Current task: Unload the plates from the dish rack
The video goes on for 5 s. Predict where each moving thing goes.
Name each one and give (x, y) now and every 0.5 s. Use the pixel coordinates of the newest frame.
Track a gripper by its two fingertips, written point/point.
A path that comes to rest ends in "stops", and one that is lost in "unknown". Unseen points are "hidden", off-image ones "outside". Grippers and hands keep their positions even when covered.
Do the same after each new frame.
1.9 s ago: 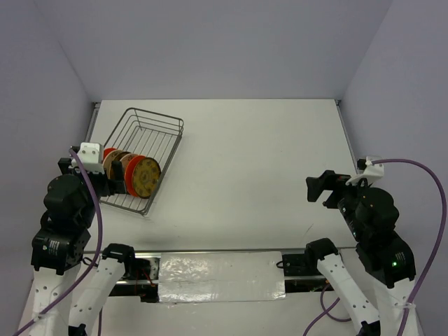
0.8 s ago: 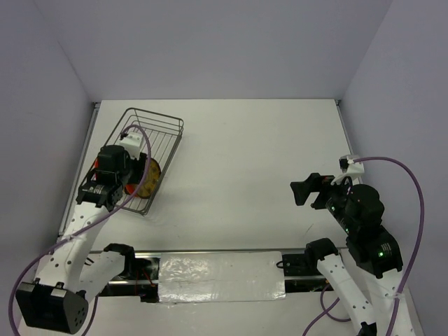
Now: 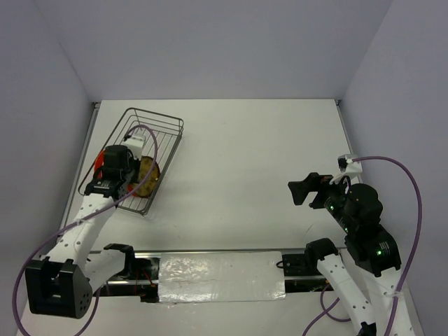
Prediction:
yellow patterned plate: (146, 176) (155, 152) (174, 158) (181, 159) (218, 148) (241, 143) stops
orange plate: (139, 176) (139, 176) (139, 176) (139, 176) (139, 176) (139, 176) (139, 176) (133, 172) (158, 164) (176, 166) (214, 174)
robot's left gripper: (132, 169)/(133, 169) (127, 133)/(127, 133) (163, 146)/(163, 146) (161, 143)/(168, 150) (117, 142)/(143, 149) (117, 158)/(140, 168) (125, 168)/(135, 172) (123, 164)/(124, 165) (139, 145)/(139, 145) (153, 153)/(162, 159) (111, 152)/(138, 159)
robot's right gripper: (290, 182)/(313, 181) (266, 163)/(284, 160) (204, 160)/(216, 148) (189, 149)/(189, 149) (249, 143)/(250, 143) (249, 143)/(267, 153) (257, 152)/(279, 160) (254, 149)/(276, 156) (190, 164)/(205, 155) (186, 154)/(187, 154) (241, 168)/(242, 168)

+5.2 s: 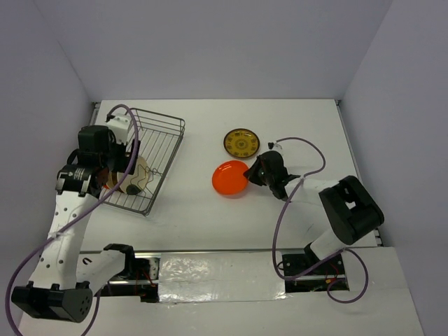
cream plate with dark patch: (133, 175) (133, 175) (133, 175) (133, 169) (139, 146) (169, 172) (227, 154) (279, 169) (281, 172) (281, 172) hidden
robot's left gripper: (103, 152)/(131, 159) (101, 155)/(126, 162) (112, 160)/(127, 165) (122, 164)/(122, 165) (121, 135)/(122, 135) (157, 160)/(157, 160) (130, 148)/(153, 157) (110, 154)/(136, 162) (110, 156)/(132, 163) (118, 163)/(129, 166) (120, 163)/(120, 163)
robot's right gripper: (246, 174)/(246, 174) (243, 171)/(263, 179) (251, 169)/(273, 176) (252, 173)/(275, 179) (215, 173)/(234, 169) (182, 160)/(196, 152) (243, 151)/(243, 151) (290, 169)/(299, 177) (279, 164)/(300, 176) (269, 171)/(292, 179) (265, 168)/(289, 176)

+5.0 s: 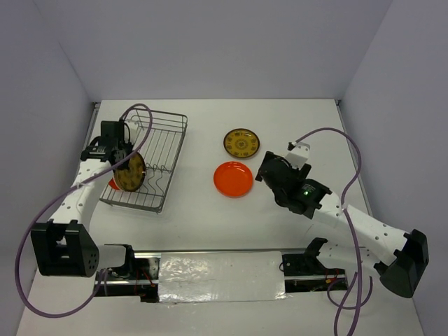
yellow patterned plate: (130, 171) (147, 157) (187, 160) (231, 141) (247, 137) (242, 141) stops
cream plate with dark patch: (126, 171) (130, 172) (130, 172) (130, 172) (130, 172) (130, 172) (130, 172) (130, 171) (133, 161) (158, 156) (195, 166)
robot's left gripper: (120, 162)/(120, 162) (123, 137)/(123, 137) (155, 157)/(156, 158) (117, 149)/(142, 157) (105, 153)/(132, 161) (104, 153)/(130, 161) (111, 158)/(125, 161) (119, 161)/(120, 162) (105, 139)/(107, 139) (150, 150)/(151, 151) (127, 144)/(150, 153)
robot's right gripper: (265, 168)/(289, 176) (212, 165)/(233, 161) (186, 163)/(188, 161) (240, 136)/(242, 137) (253, 135)/(257, 138) (238, 134)/(259, 140) (242, 148)/(267, 151) (248, 157)/(272, 160) (241, 155)/(266, 158) (183, 165)/(198, 158) (221, 159)/(222, 159)

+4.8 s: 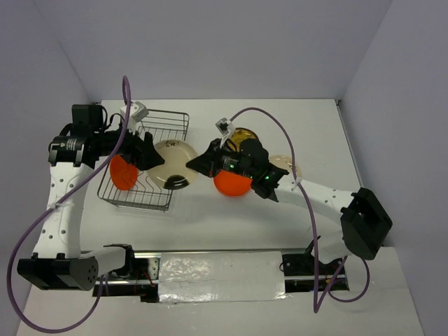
cream plate with dark patch: (173, 165) (240, 168) (281, 171) stops
orange plate: (123, 171) (123, 171) (123, 171) (123, 171) (124, 171) (119, 165) (134, 140) (165, 157) (214, 159) (229, 171) (234, 177)
robot's left gripper: (148, 148)/(163, 160) (95, 148)/(124, 154) (91, 151)/(120, 157) (92, 155)/(119, 161) (109, 161)/(115, 162) (102, 156)/(103, 157) (111, 131)/(112, 131) (150, 151)/(151, 151) (109, 141)/(134, 148) (101, 154)/(128, 162) (100, 161)/(127, 167)
robot's right gripper: (188, 162)/(189, 162) (290, 173)/(290, 173) (283, 171)/(299, 183) (277, 167)/(299, 174) (268, 171)/(291, 176) (268, 171)/(290, 175) (217, 177)/(232, 170) (187, 163)/(193, 160) (224, 163)/(224, 163) (244, 181)/(254, 184) (233, 173)/(255, 175)

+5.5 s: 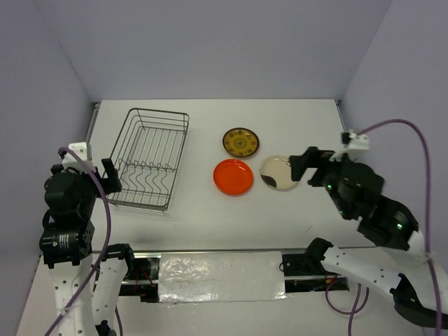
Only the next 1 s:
robot's right gripper: (289, 156)/(318, 156) (326, 177)/(355, 178) (325, 178)/(354, 179)

